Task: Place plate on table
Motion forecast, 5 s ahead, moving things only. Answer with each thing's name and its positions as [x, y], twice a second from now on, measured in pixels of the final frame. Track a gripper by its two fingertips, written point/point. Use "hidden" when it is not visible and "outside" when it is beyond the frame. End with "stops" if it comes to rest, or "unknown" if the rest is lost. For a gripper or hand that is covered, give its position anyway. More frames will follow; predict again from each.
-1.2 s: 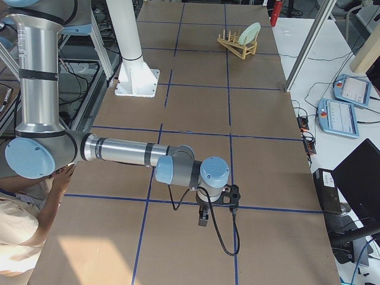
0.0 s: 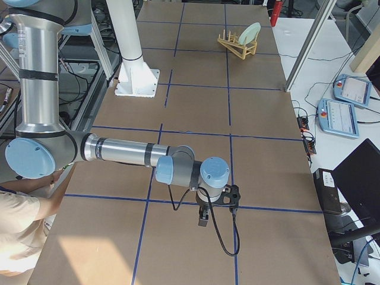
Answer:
pale green plate: [249, 34] [249, 34] [249, 34] [249, 34] [249, 34] [249, 34] [249, 31] [250, 27] [240, 34] [216, 54] [203, 63]
right gripper: outside outside outside outside [250, 25]/[259, 21] [255, 25]/[257, 23] [257, 22]/[259, 20] [259, 18]/[260, 16] [249, 28]/[250, 26] [224, 56]/[226, 55] [209, 68]/[211, 67]

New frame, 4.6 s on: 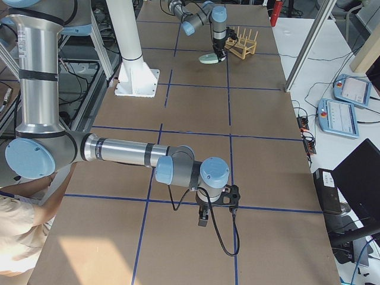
pale green plate: [212, 58] [201, 64] stops
right gripper: [220, 61]/[221, 60] [207, 70]/[209, 69] [215, 51]/[217, 50] [225, 31]/[227, 29] [233, 14]/[235, 12] outside outside outside outside outside outside

